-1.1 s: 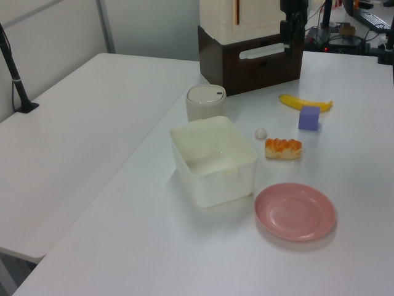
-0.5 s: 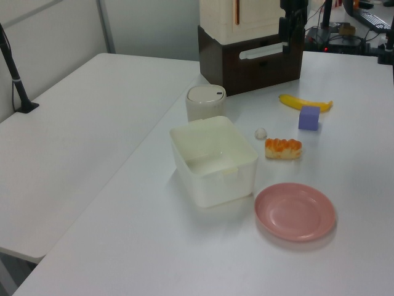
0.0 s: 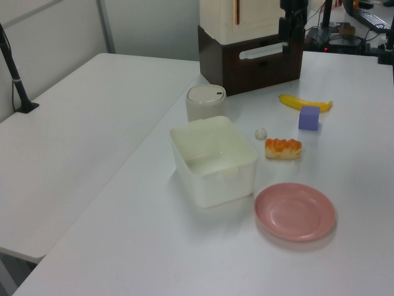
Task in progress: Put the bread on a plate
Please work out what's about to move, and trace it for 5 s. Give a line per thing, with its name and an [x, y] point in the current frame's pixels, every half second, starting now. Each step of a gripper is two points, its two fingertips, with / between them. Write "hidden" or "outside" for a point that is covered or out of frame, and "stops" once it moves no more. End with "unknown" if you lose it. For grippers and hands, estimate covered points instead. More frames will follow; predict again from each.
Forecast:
bread with orange topping: [283, 149] [283, 149] [283, 149] [283, 149] [283, 149] [284, 148] [289, 148] [292, 155] [291, 178] [294, 194] [295, 199]
gripper: [298, 42]/[287, 53] [298, 43]/[287, 54] [300, 55]/[290, 66] [295, 93]/[288, 107] [287, 128]/[281, 143] [283, 145]/[281, 157] [290, 143]/[289, 151] [291, 153]/[292, 163] [288, 176]/[288, 188] [288, 177]/[288, 199] [284, 150]/[280, 170]

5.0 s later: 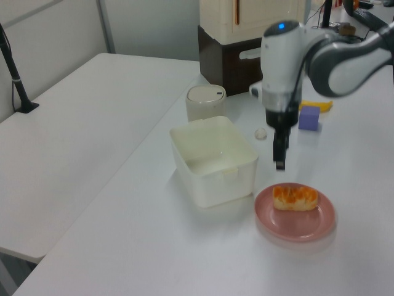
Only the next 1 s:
gripper: [284, 149]/[280, 169] [284, 89]/[274, 104] [284, 67]/[272, 81]

